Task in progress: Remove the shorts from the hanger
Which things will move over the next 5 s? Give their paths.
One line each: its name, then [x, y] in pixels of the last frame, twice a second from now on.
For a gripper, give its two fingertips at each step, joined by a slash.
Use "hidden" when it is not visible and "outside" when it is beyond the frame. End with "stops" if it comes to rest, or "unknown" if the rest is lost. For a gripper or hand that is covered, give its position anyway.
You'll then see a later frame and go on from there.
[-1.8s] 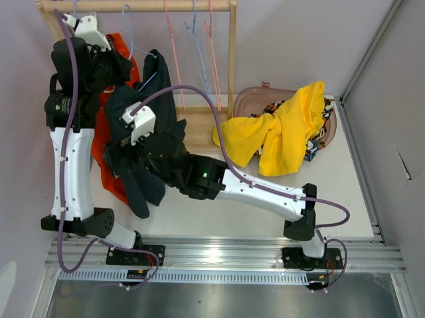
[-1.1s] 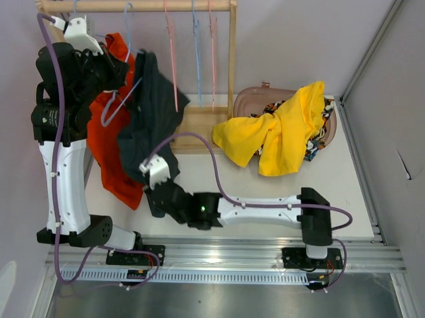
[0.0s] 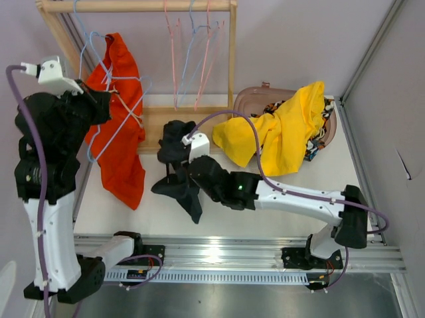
dark grey shorts: [179, 171] [255, 115] [256, 137] [250, 139] [247, 140] [245, 141] [244, 143] [245, 143] [249, 143] stops
blue wire hanger: [116, 101] [118, 90] [126, 73] [144, 56] [146, 53] [144, 56] [151, 56] [152, 55] [149, 56] [154, 55] [148, 56]
blue wire hanger: [91, 58] [91, 58] [91, 58] [91, 58] [91, 58] [91, 58] [91, 58] [90, 58] [87, 57] [90, 54] [85, 46]
yellow shorts: [276, 131] [278, 131] [284, 134] [288, 132] [290, 132] [290, 134] [292, 138] stops
translucent brown basket: [286, 121] [286, 121] [284, 124] [285, 123] [286, 123] [288, 124] [291, 128] [291, 130] stops
robot's left gripper: [109, 92]/[109, 92] [111, 84]/[111, 84] [120, 67]/[120, 67] [132, 45]/[132, 45] [148, 46]/[148, 46] [74, 57]/[103, 48] [62, 61]/[88, 50] [82, 63]/[92, 59] [93, 61]/[93, 61] [93, 57]/[93, 57] [90, 46]/[90, 46]
robot's right gripper: [187, 164]/[188, 164] [292, 74]/[293, 74] [274, 106]/[297, 112] [258, 150]/[279, 154] [255, 151]/[276, 155] [248, 158]/[269, 161] [242, 160]/[261, 162] [241, 163]/[261, 163] [265, 122]/[291, 126] [235, 151]/[260, 149] [208, 166]/[233, 158]

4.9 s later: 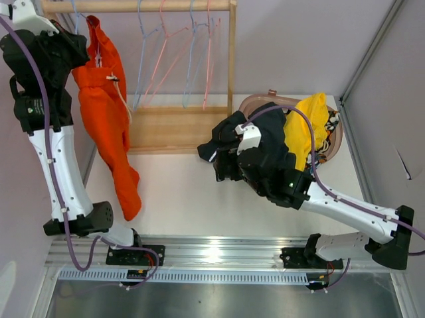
orange shorts: [108, 116] [123, 136] [125, 136] [129, 133] [146, 153] [157, 161] [188, 171] [262, 139] [270, 144] [264, 150] [263, 151]
blue wire hanger: [146, 56] [155, 53] [153, 53] [154, 54] [161, 56] [156, 54] [154, 55] [156, 56] [149, 53] [153, 50] [151, 49]
blue wire hanger: [81, 42] [107, 63] [108, 62] [104, 60] [113, 81] [109, 105] [103, 87] [99, 68] [107, 54] [128, 47] [137, 45]
robot's left gripper: [84, 38]/[84, 38] [110, 65]/[110, 65] [111, 63]/[111, 63] [108, 69]/[108, 69] [109, 70]/[109, 70] [100, 106]/[100, 106] [92, 75]/[92, 75] [91, 64]/[91, 64] [103, 55]/[103, 55] [128, 43]/[128, 43] [135, 41]/[135, 41]
robot's right gripper: [215, 163]/[240, 157] [131, 150]/[161, 136] [108, 159]/[138, 145] [128, 155]/[128, 155] [167, 204]/[167, 204] [161, 130]/[161, 130] [203, 184]/[203, 184] [330, 82]/[330, 82] [288, 121]/[310, 130] [278, 140]/[298, 149] [277, 141]/[297, 151]

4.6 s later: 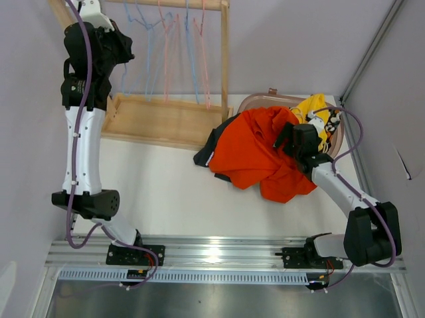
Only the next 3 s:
robot's left gripper: [129, 40]/[129, 40] [136, 44]/[136, 44] [107, 75]/[134, 70] [110, 137]/[137, 135] [109, 143]/[136, 142] [108, 144]/[135, 143] [103, 144]/[130, 141]
robot's right gripper: [277, 140]/[298, 150] [276, 142]/[297, 151] [282, 144]/[304, 153] [292, 134]/[314, 136] [294, 152]/[310, 143] [295, 151]/[312, 143] [292, 149]/[313, 141]

